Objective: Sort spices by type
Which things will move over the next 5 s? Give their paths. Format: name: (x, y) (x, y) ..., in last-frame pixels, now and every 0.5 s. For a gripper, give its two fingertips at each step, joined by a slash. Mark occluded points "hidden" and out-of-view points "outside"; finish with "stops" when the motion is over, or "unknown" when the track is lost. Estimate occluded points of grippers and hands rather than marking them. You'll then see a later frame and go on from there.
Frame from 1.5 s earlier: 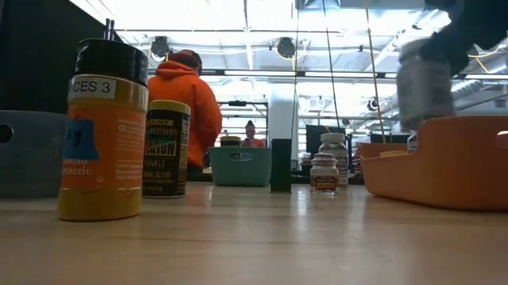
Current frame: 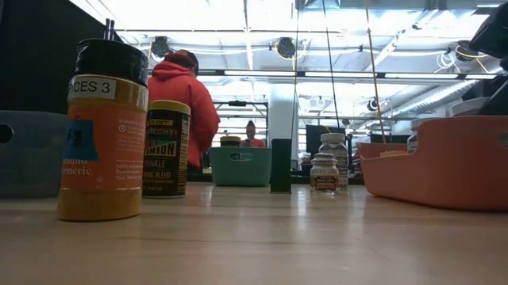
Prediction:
robot's left gripper: outside outside outside outside outside (169, 10)/outside (152, 35)/(156, 19) (153, 31)/(159, 20) stops
robot's right gripper: (479, 118)/(460, 128) (485, 119)/(463, 132) (491, 115)/(462, 132) (479, 75)/(453, 95) (405, 7)/(398, 29) (362, 35)/(364, 49) (342, 91)/(342, 96) (329, 113)/(320, 113) (328, 157)/(322, 153) (322, 165)/(316, 160) (320, 168)/(316, 169)

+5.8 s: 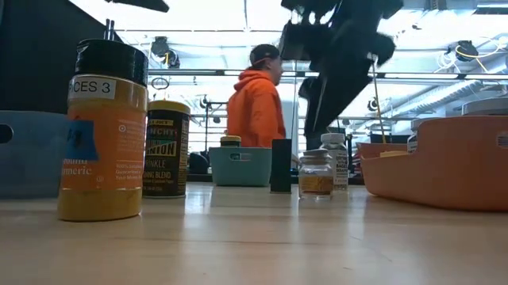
small glass spice jar with yellow label: (316, 175) (316, 175) (316, 175) (316, 175) (316, 175) (314, 175) (311, 146) (304, 75) (178, 43) (83, 62) (56, 99)
robot's left gripper: (173, 14)/outside (249, 40)/(260, 16) (298, 101)/(312, 84) (309, 143)/(325, 139) (313, 176)/(331, 179) (314, 177)/(328, 181) (321, 171)/(333, 173) (307, 81)/(316, 71) (192, 53)/(195, 44) (93, 81)/(84, 74) (77, 128)/(71, 127)
robot's right gripper: (317, 129)/(307, 135) (363, 55)/(351, 66) (362, 7)/(355, 21) outside/(349, 11) (352, 1)/(345, 14) (352, 1)/(345, 14) (353, 2)/(346, 16) (352, 2)/(346, 15) (349, 5)/(343, 18) (342, 11)/(338, 23) (338, 16)/(334, 27)

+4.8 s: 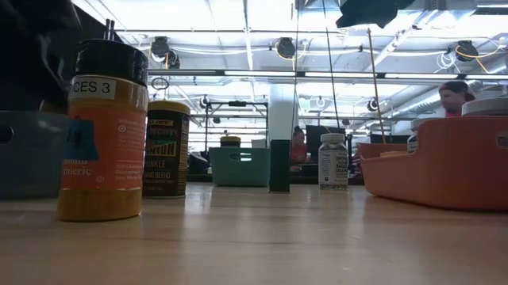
robot's left gripper: (80, 117)/(74, 115) (71, 142)/(66, 141) (82, 150)/(78, 150) (85, 149)/(82, 149) (94, 144)/(93, 143) (99, 149)/(98, 150) (99, 150)/(99, 151) (103, 136)/(99, 136) (123, 65)/(121, 57) (114, 56)/(96, 39) (54, 73)/(29, 63)
robot's right gripper: (341, 14)/(337, 25) (336, 14)/(332, 24) (336, 13)/(332, 24) (336, 13)/(332, 24) (336, 13)/(332, 24) (336, 13)/(332, 24) (336, 13)/(332, 24) (336, 13)/(332, 24) outside/(317, 8) outside outside

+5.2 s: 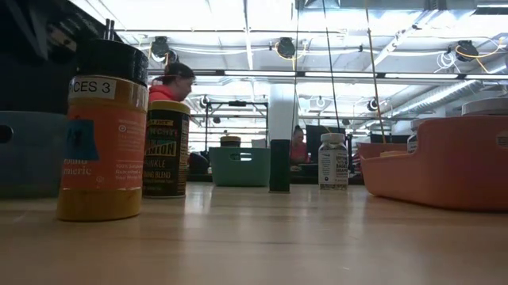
orange turmeric bottle with black cap: (104, 131) (110, 131) (115, 130) (121, 130) (121, 130) (121, 127) (190, 38) (283, 57) (389, 94) (404, 116) (410, 129)
robot's left gripper: (45, 80)/(43, 80) (72, 145)/(72, 145) (100, 139)/(100, 139) (103, 138)/(103, 138) (109, 136)/(109, 136) (109, 137)/(109, 137) (113, 136)/(113, 136) (119, 137)/(119, 137) (135, 130)/(135, 130) (142, 131)/(142, 131) (143, 130)/(143, 130)
robot's right gripper: outside outside outside outside/(150, 37) (97, 37)/(125, 83) (106, 64)/(120, 85) outside/(179, 9) (276, 29)/(279, 38) (380, 78)/(393, 80) (401, 100)/(416, 100) (398, 114)/(412, 113)

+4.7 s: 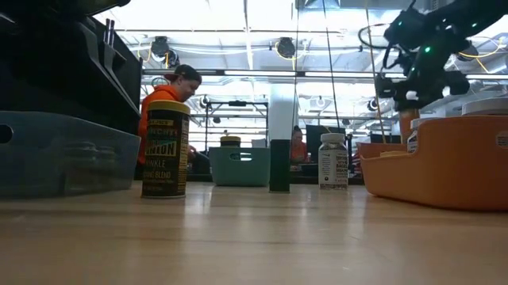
orange turmeric bottle with black cap: (410, 124) (410, 132) (408, 148) hidden hidden hidden hidden hidden hidden hidden hidden
robot's left gripper: (142, 131)/(142, 131) (144, 128)/(144, 128) (145, 126)/(145, 126) (147, 127)/(147, 127) (149, 127)/(149, 127) (149, 126)/(149, 126) (148, 127)/(148, 127) (150, 134)/(150, 134) (139, 146)/(139, 146) stops
robot's right gripper: (398, 109)/(413, 108) (397, 115)/(412, 114) (398, 134)/(413, 134) (401, 140)/(416, 142) (400, 144)/(415, 146) (396, 149)/(416, 150) (392, 136)/(412, 138) (367, 100)/(383, 105) (361, 103)/(366, 104) (403, 140)/(403, 140) (418, 145)/(418, 145)

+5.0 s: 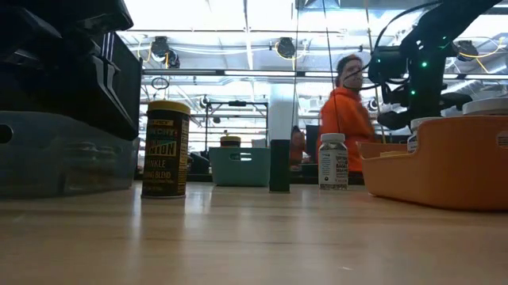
robot's left gripper: (140, 145)/(140, 145) (139, 146)/(139, 146) (138, 147)/(138, 147) (136, 149)/(136, 149) (136, 149)/(136, 149) (136, 150)/(136, 150) (137, 150)/(136, 150) (158, 109)/(158, 109) (217, 12)/(217, 12) (171, 68)/(170, 65) (180, 94)/(178, 87)
robot's right gripper: (418, 145)/(418, 145) (416, 145)/(416, 145) (416, 143)/(416, 143) (413, 142)/(413, 142) (417, 148)/(417, 148) (413, 154)/(413, 154) (408, 153)/(408, 153) (378, 132)/(378, 132) (348, 61)/(348, 61) stops

